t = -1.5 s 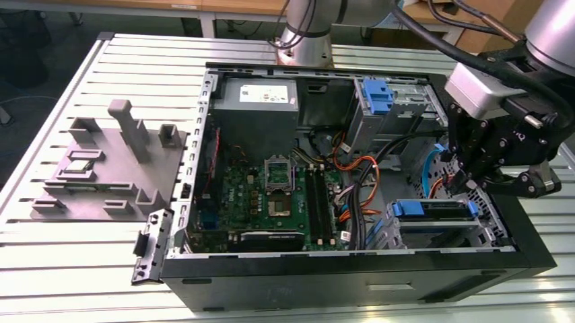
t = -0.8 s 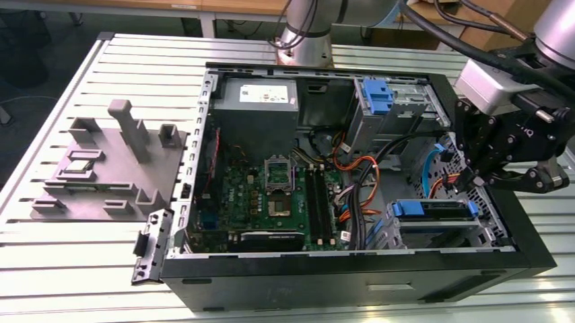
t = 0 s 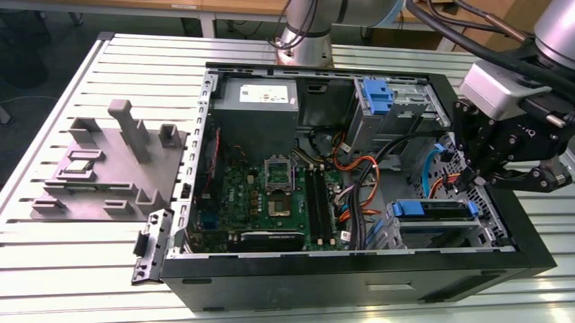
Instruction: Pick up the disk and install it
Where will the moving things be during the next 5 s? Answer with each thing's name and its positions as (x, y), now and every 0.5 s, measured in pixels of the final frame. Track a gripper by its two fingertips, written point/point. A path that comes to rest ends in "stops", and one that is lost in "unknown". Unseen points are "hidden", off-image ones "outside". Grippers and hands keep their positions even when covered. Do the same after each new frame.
gripper: (465, 185)/(465, 185) (465, 185)/(465, 185) (465, 185)/(465, 185) (465, 185)/(465, 185) (465, 185)/(465, 185) (465, 184)/(466, 184) (468, 182)/(468, 182) (473, 178)/(473, 178) (474, 173)/(474, 173) (476, 172)/(476, 172) (481, 172)/(481, 172)

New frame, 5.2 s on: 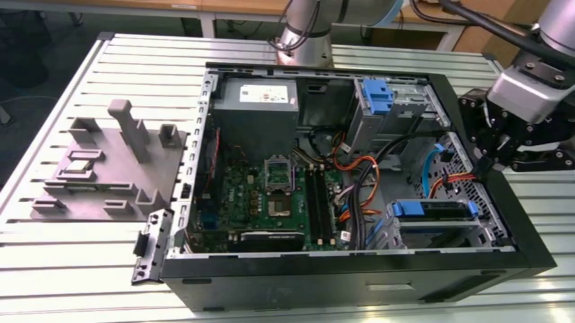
gripper: (481, 172)/(482, 172) (481, 171)/(482, 172) (480, 172)/(486, 175) (484, 172)/(490, 175) stops

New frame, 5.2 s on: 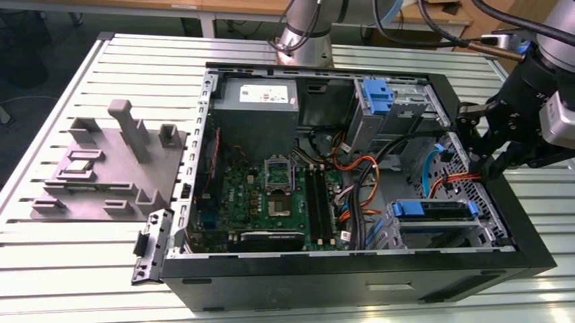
gripper: (476, 169)/(493, 174) (476, 170)/(494, 175) (477, 171)/(493, 175) (483, 171)/(489, 172) (484, 170)/(490, 171) (483, 170)/(488, 172) (483, 171)/(489, 173) (483, 173)/(489, 175) (481, 174)/(487, 176) (476, 174)/(481, 176) (476, 175)/(481, 177)

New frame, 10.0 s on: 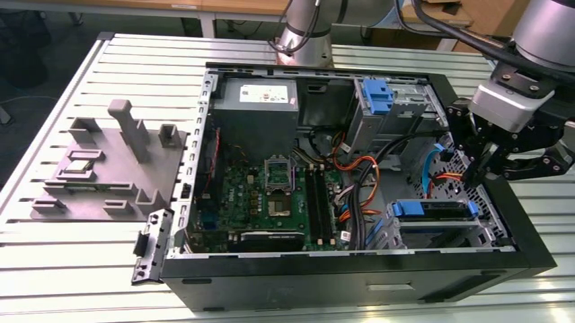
gripper: (471, 179)/(476, 182) (471, 179)/(476, 182) (471, 179)/(476, 182) (471, 179)/(476, 182) (471, 179)/(476, 183) (471, 181)/(475, 184) (470, 182)/(475, 186) (470, 183)/(474, 187) (468, 185)/(472, 189) stops

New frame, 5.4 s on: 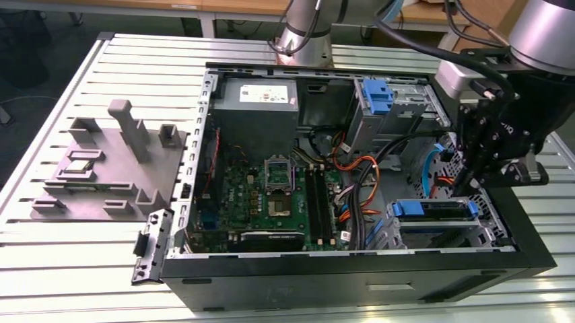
gripper: (464, 187)/(466, 191) (462, 188)/(465, 192) (460, 191)/(463, 195) (458, 191)/(460, 196) (454, 184)/(456, 189) (454, 188)/(456, 192) (455, 191)/(457, 195) stops

